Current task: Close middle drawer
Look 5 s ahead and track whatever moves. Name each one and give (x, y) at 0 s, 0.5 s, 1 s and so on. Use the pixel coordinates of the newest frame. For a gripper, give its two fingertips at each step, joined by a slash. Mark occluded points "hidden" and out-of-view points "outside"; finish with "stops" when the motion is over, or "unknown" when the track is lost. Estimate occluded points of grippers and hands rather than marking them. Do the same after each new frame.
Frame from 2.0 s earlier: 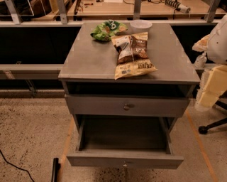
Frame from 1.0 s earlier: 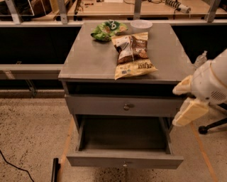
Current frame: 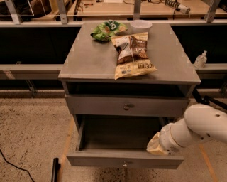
gray drawer with knob: (125, 141) (125, 141) (125, 141) (125, 141) (125, 141) (125, 141) (125, 140) (125, 140) (125, 139) (125, 137) (124, 136)
robot gripper: (147, 148)/(148, 151) (149, 152)/(150, 156) (153, 156)/(153, 159) (152, 158)/(151, 161) (151, 160)/(150, 162) (148, 161)/(148, 163) (146, 161)/(146, 164) (146, 161)/(145, 163) (145, 160)/(145, 163) (144, 158)/(143, 160) (143, 154)/(143, 157)

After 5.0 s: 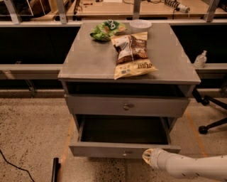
gray drawer with knob: (124, 136) (124, 135) (124, 134) (124, 133) (124, 132) (124, 131) (124, 130) (124, 129) (124, 126) stops
robot gripper: (143, 154)/(143, 157) (143, 153)/(142, 155) (142, 152)/(141, 154) (141, 150)/(141, 153) (141, 148)/(140, 151) (140, 147)/(139, 149) (140, 146)/(139, 149) (139, 143)/(139, 145) (138, 139)/(137, 141) (138, 138)/(138, 140) (138, 136)/(137, 139)

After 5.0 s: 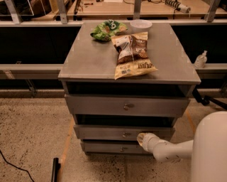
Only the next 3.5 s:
robot gripper: (138, 136)/(137, 139) (138, 135)/(138, 138) (138, 135)/(137, 138) (138, 135)/(137, 138) (138, 135)/(137, 138) (138, 135)/(137, 138) (138, 135)/(137, 138) (153, 141)/(151, 144)

